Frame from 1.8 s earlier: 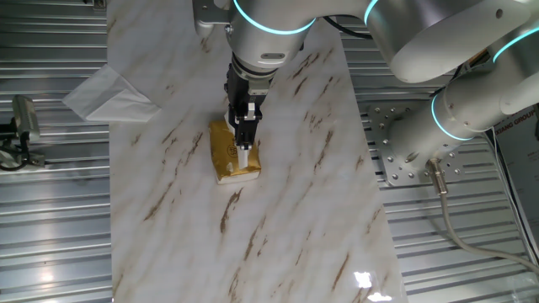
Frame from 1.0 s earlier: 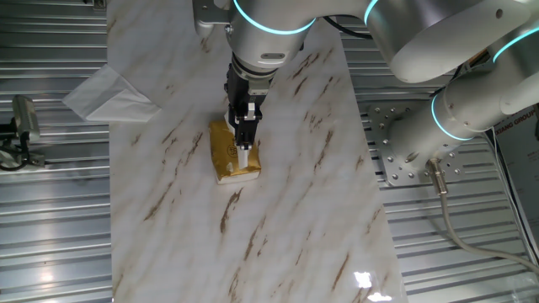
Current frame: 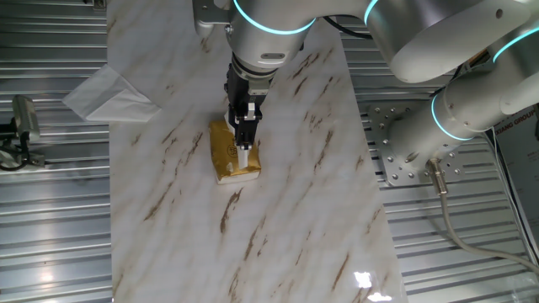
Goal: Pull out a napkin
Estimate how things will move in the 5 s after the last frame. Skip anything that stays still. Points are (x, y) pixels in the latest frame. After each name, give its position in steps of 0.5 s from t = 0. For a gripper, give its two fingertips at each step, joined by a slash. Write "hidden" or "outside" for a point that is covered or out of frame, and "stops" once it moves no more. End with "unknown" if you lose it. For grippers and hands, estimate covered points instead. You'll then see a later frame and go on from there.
gripper: (240, 142)/(233, 96) (242, 142)/(234, 97) (239, 133)/(233, 112) (237, 123)/(237, 122) (236, 123)/(236, 123) (235, 123)/(235, 123) (235, 125)/(235, 125) (236, 127)/(236, 127) (235, 130)/(235, 130) (236, 133)/(236, 133) (241, 131)/(241, 131)

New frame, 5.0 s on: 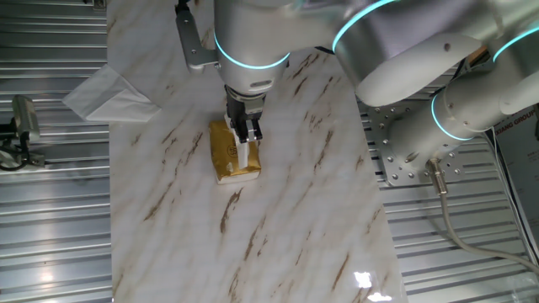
gripper: (241, 131)/(241, 131) (242, 130)/(242, 130) (243, 133)/(241, 129) (245, 142)/(237, 121) (249, 150)/(234, 112) (252, 150)/(232, 112) (255, 145)/(230, 118) (262, 144)/(225, 117) (257, 146)/(227, 125) stops

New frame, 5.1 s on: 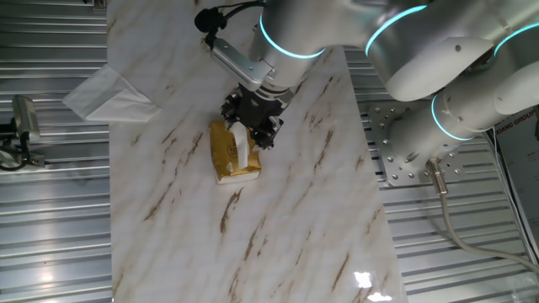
white paper napkin: (240, 141) (241, 142) (241, 144) (242, 144) (242, 143) (245, 140) (249, 137) (253, 135) (258, 132) stops
gripper: (255, 148)/(229, 128) (248, 146)/(235, 136) (245, 144)/(238, 138) (241, 138)/(241, 138) (241, 136)/(241, 136) (243, 128)/(243, 128) (249, 119)/(249, 119) (257, 114)/(257, 114) (261, 112)/(261, 112) (262, 109)/(262, 109) (264, 107)/(264, 107)

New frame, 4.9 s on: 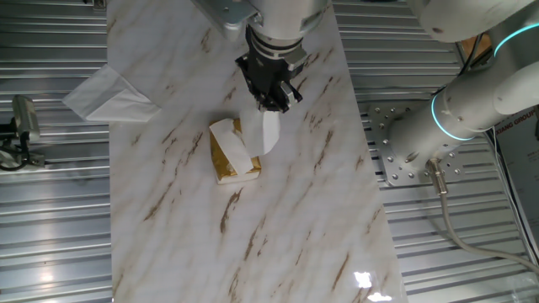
white paper napkin: (259, 130) (262, 130) (268, 127) (262, 127) (257, 126) (251, 127) (246, 128) (240, 129) (235, 134) (230, 137) (227, 138)
gripper: (263, 107)/(263, 107) (264, 106)/(264, 106) (269, 103)/(269, 103) (267, 104)/(267, 104) (259, 105)/(259, 105) (255, 109)/(255, 109) (250, 111)/(250, 111) (230, 112)/(230, 112) (215, 114)/(215, 114) (206, 116)/(206, 116) (199, 120)/(199, 120)

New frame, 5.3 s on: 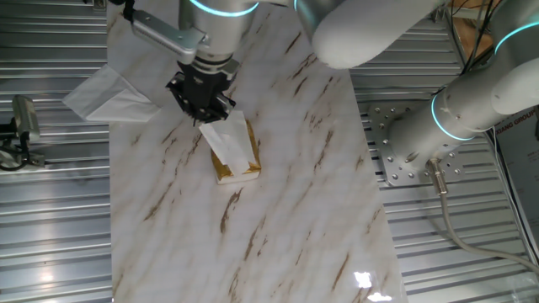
white paper napkin: (227, 138) (224, 139) (220, 141) (214, 144) (187, 166) (180, 164) (175, 169) stops
gripper: (198, 123)/(198, 123) (194, 129)/(194, 129) (189, 139)/(189, 139) (184, 147)/(184, 147) (177, 152)/(177, 152) (184, 150)/(184, 150) (184, 151)/(182, 150) (193, 155)/(176, 145) (194, 146)/(185, 140) (197, 137)/(197, 137) (201, 137)/(201, 137)

